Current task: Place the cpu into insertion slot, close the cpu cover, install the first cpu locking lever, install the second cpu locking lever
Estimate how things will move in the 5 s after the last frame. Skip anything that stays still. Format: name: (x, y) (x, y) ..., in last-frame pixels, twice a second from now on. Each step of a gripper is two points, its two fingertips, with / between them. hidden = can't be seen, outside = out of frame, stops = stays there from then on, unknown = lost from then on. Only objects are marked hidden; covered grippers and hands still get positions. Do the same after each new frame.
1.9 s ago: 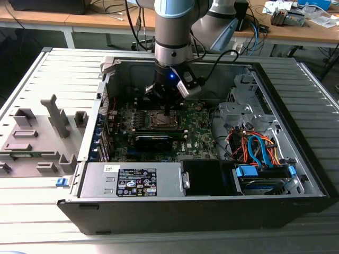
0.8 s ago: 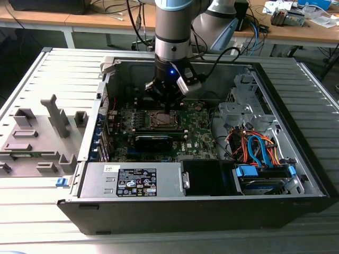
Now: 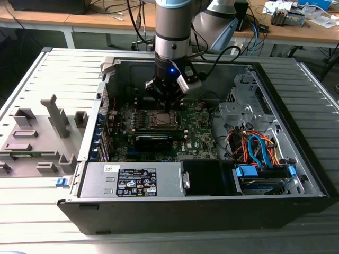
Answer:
gripper: (167, 111)/(167, 111) (167, 112)/(167, 112) (167, 112)/(167, 112) (169, 112)/(168, 112) (171, 113)/(171, 113) (172, 117)/(171, 117) (172, 122)/(172, 122) (172, 126)/(172, 126) stops

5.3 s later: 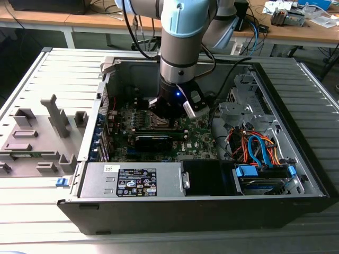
gripper: (171, 126)/(171, 126) (169, 126)/(168, 126) (165, 127)/(165, 127) (162, 128)/(162, 128) (158, 129)/(158, 129) (155, 129)/(155, 129) (153, 129)/(152, 129) (150, 129)/(150, 129) (149, 129)/(148, 129) stops

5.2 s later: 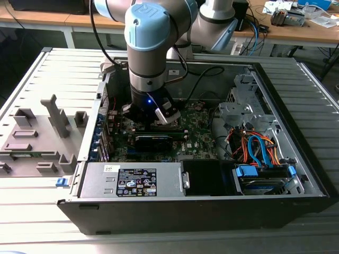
gripper: (148, 128)/(148, 128) (148, 127)/(148, 127) (148, 126)/(148, 126) (148, 124)/(148, 124) (148, 119)/(148, 120) (148, 114)/(147, 114) (148, 110)/(148, 110) (148, 110)/(148, 110) (157, 111)/(156, 111) (159, 113)/(159, 113) (159, 116)/(159, 116)

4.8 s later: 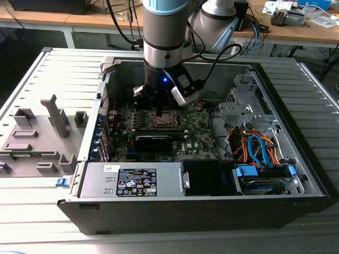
second metal cpu locking lever: (163, 122) (163, 122) (163, 123) (163, 124) (162, 125) (162, 126) stops
gripper: (159, 114)/(159, 114) (158, 117)/(158, 117) (156, 118)/(155, 118) (156, 119)/(155, 120) (154, 121)/(153, 121) (153, 124)/(152, 124) (150, 126)/(150, 126) (150, 126)/(149, 126) (150, 129)/(149, 129) (150, 131)/(149, 131) (150, 128)/(149, 128)

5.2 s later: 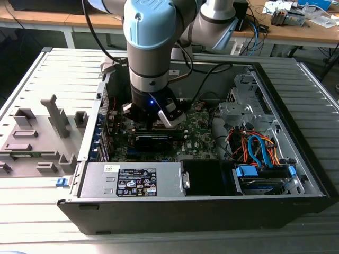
gripper: (150, 127)/(149, 127) (150, 122)/(149, 122) (151, 120)/(151, 120) (155, 119)/(155, 119) (155, 120)/(154, 120) (153, 123)/(152, 123) (152, 126)/(152, 126) (151, 128)/(151, 129) (148, 129)/(148, 129) stops

